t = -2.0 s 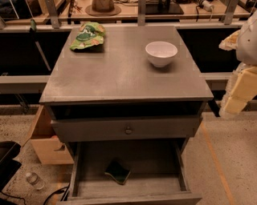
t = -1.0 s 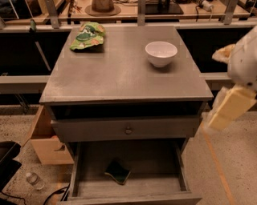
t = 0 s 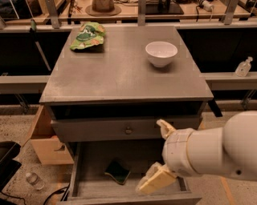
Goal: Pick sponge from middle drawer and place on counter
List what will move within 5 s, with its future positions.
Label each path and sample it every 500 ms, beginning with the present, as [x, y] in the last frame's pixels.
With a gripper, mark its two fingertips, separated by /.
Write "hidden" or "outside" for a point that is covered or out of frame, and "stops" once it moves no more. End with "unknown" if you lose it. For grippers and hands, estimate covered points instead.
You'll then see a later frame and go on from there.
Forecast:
robot gripper with yellow fingers: [137, 191]/[157, 122] [135, 190]/[158, 124] [130, 195]/[152, 133] [132, 191]/[151, 139] [135, 192]/[151, 146] [134, 195]/[149, 151] [131, 193]/[145, 149] [119, 186]/[133, 145] [114, 184]/[127, 146] [111, 185]/[123, 149] [109, 185]/[120, 152]

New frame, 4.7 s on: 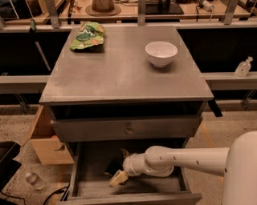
green and yellow sponge: [118, 172] [118, 172] [118, 172] [118, 172] [118, 171] [123, 171] [134, 167] [148, 159] [153, 145] [152, 130] [147, 116]
robot gripper with yellow fingers: [110, 185]/[122, 149] [109, 185]/[120, 154] [108, 182]/[117, 158] [108, 179]/[116, 160] [109, 176]/[116, 159] [115, 176]/[122, 159] [125, 173]/[133, 154] [139, 165]/[145, 146] [143, 153]/[150, 131] [142, 139]/[149, 115] [137, 125]/[145, 100]

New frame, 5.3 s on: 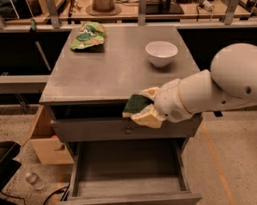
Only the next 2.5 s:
green and yellow sponge: [141, 109] [131, 90] [114, 75] [100, 61] [98, 54] [97, 58]
robot gripper with yellow fingers: [131, 117]/[139, 94] [121, 96]/[129, 75] [105, 80]/[113, 61] [91, 67]/[95, 49] [89, 58]/[90, 41] [88, 65]/[91, 44]

